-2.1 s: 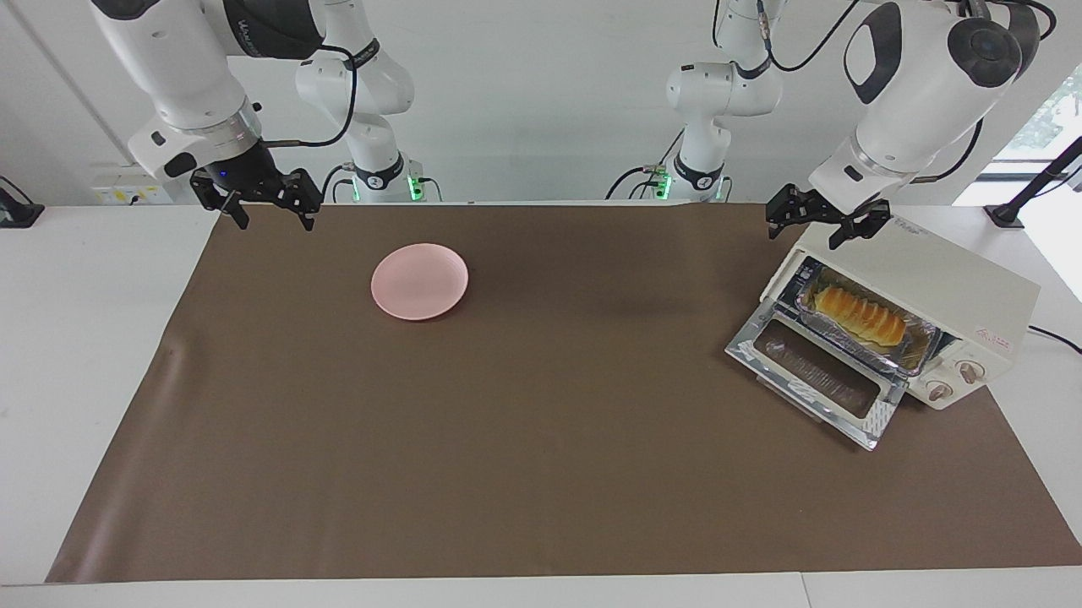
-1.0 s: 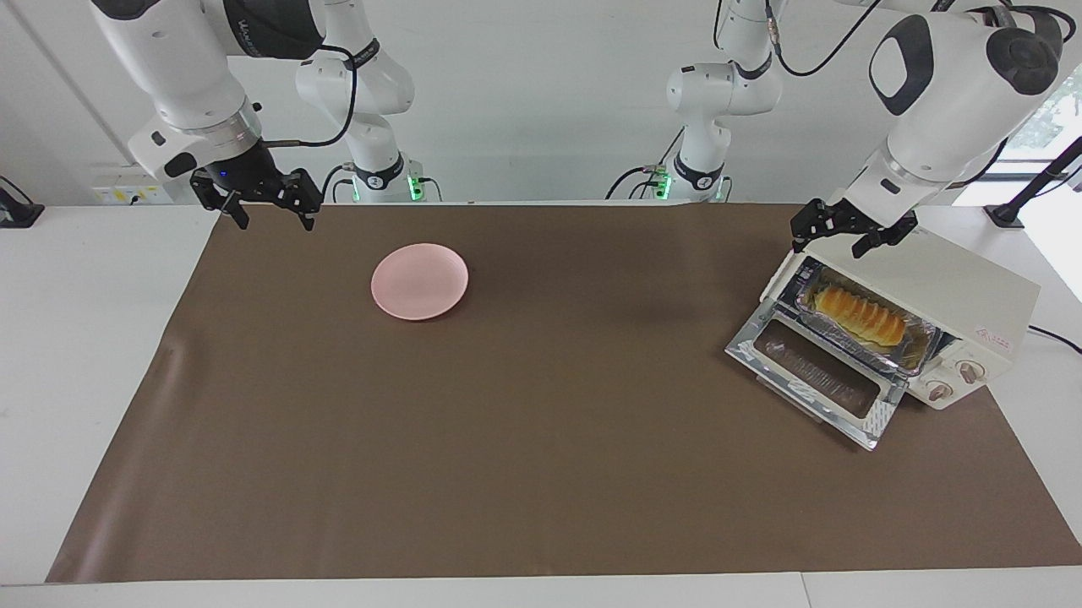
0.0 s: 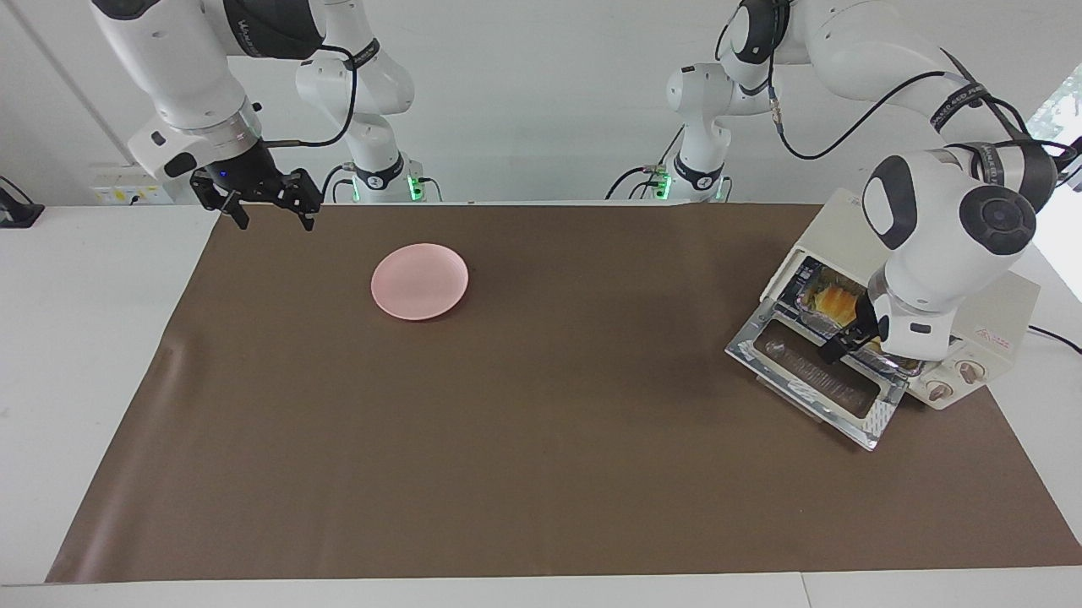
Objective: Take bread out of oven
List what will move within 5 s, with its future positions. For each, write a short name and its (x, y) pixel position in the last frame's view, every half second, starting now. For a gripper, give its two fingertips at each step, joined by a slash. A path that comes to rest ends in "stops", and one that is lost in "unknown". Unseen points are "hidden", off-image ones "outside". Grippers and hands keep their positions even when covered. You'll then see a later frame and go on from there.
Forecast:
sliced yellow bread: (859, 316) (859, 316) (859, 316) (858, 316) (858, 323) (806, 340) (689, 332) (573, 308) (556, 314) (546, 323) (546, 323)
foil tray: (862, 321) (862, 321) (862, 321) (862, 321) (865, 329) (809, 343) (690, 333) (574, 308) (555, 312) (544, 317) (544, 317)
robot's left gripper: (853, 369)/(885, 334) (841, 366)/(869, 331) (840, 367)/(867, 331) (846, 361)/(857, 345) (856, 355)/(856, 354) (814, 382)/(815, 381) (638, 349)/(639, 349) (523, 322)/(524, 322) (516, 321)/(517, 321) (496, 327)/(525, 326) (546, 327)/(596, 318)

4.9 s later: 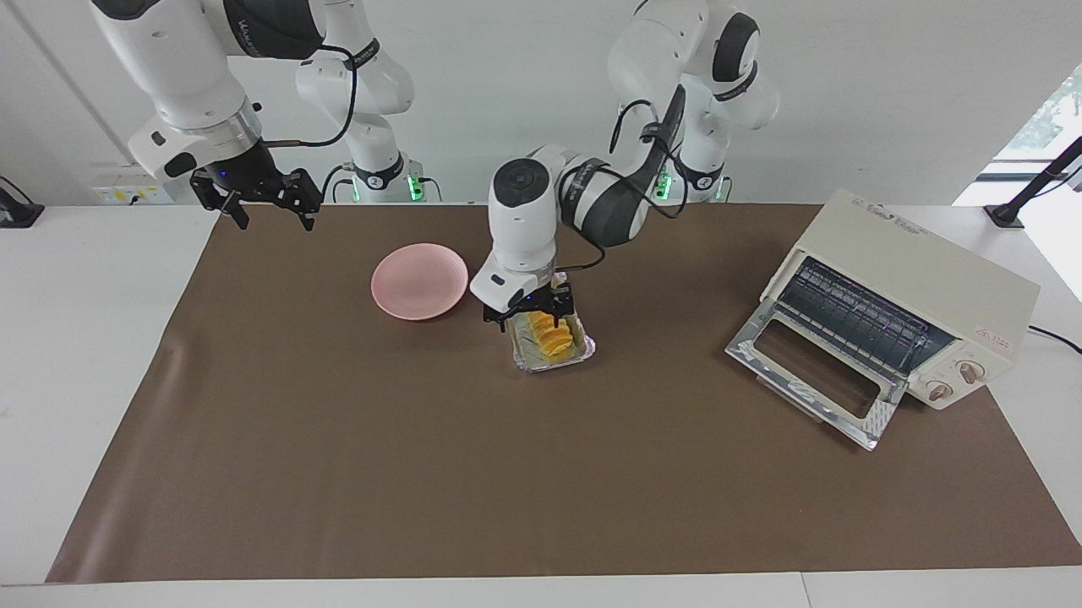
sliced yellow bread: (546, 323) (546, 323) (546, 323) (546, 323) (546, 323) (546, 323) (546, 323) (546, 323) (545, 323) (497, 331) (430, 353)
foil tray: (544, 317) (544, 317) (544, 317) (544, 317) (544, 317) (544, 317) (544, 317) (544, 317) (543, 317) (492, 327) (419, 350)
robot's left gripper: (511, 329)/(560, 324) (693, 301)/(747, 291) (785, 228)/(839, 227) stops
robot's right gripper: (246, 224)/(307, 226) (246, 224)/(307, 226) (246, 224)/(307, 226) (255, 226)/(316, 226) (370, 280)/(426, 271) (464, 327)/(512, 314) (471, 334)/(516, 323) (486, 332)/(525, 323) (505, 334)/(508, 334) (472, 335)/(473, 335) (377, 358)/(378, 358)

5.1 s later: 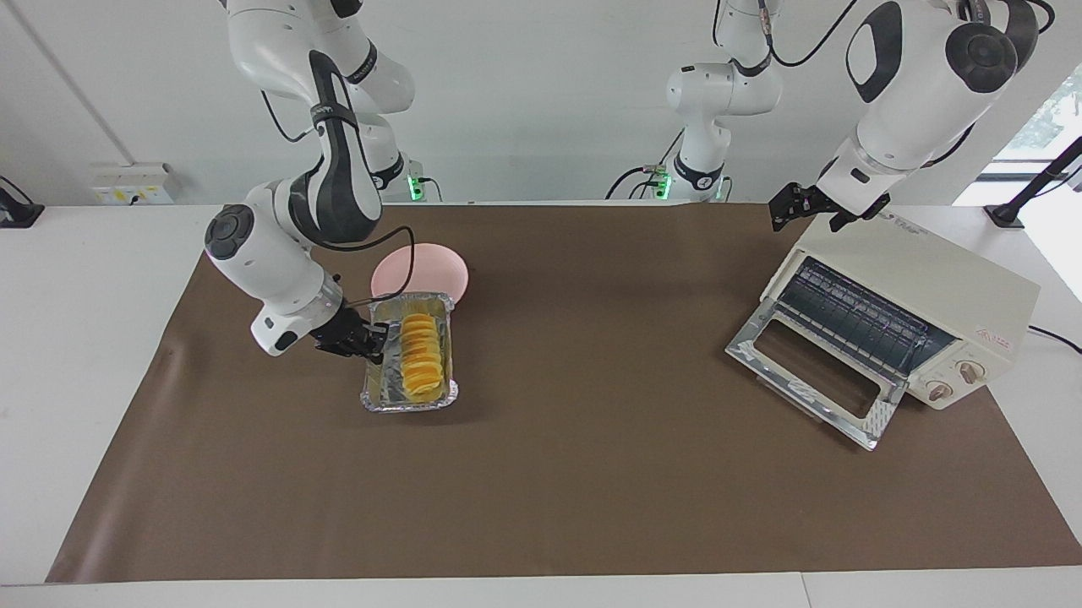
sliced yellow bread: (421, 356) (411, 370) (406, 373) (406, 373) (406, 373) (406, 373) (406, 373) (404, 373) (384, 321) (383, 273) (400, 270)
foil tray: (409, 353) (399, 367) stops
robot's right gripper: (375, 361)/(376, 361) (363, 372)/(364, 372) (334, 375)/(369, 373) (357, 375)/(406, 364) (360, 375)/(404, 366) (375, 372)/(417, 362) (390, 370)/(414, 365) (397, 367)/(404, 365) (378, 303)/(383, 303) (379, 245)/(384, 244) (402, 260)/(406, 260)

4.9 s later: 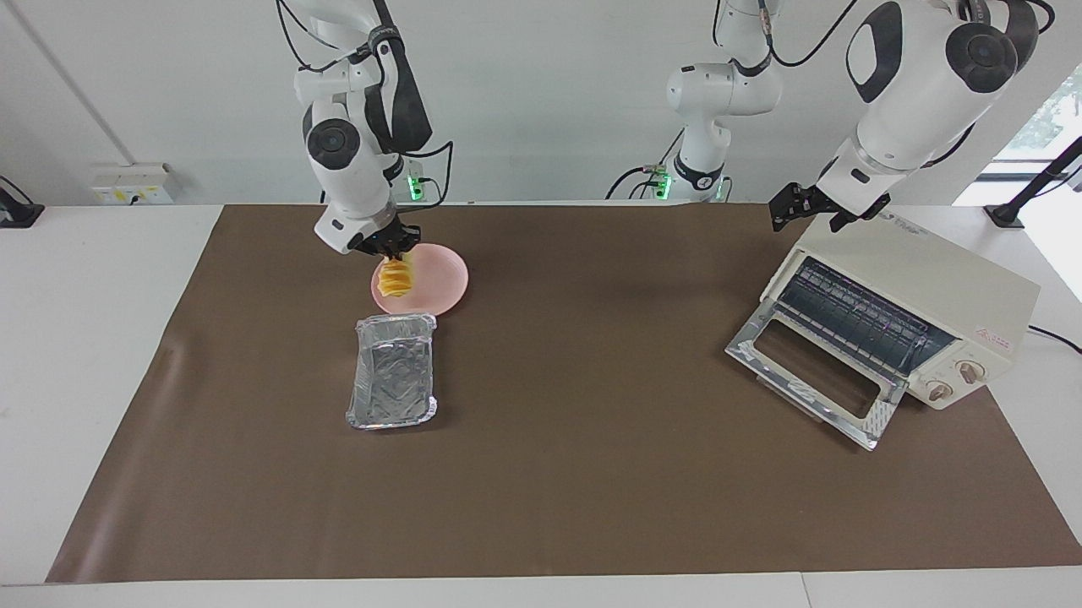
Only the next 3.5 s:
sliced yellow bread: (396, 267) (413, 278) (420, 283) stops
robot's right gripper: (393, 258)/(397, 258) (412, 270)/(416, 269) (419, 277)/(423, 276) (405, 278)/(436, 274) (361, 266)/(412, 263) (283, 239)/(346, 237) (262, 248)/(323, 250) (259, 246)/(319, 249)

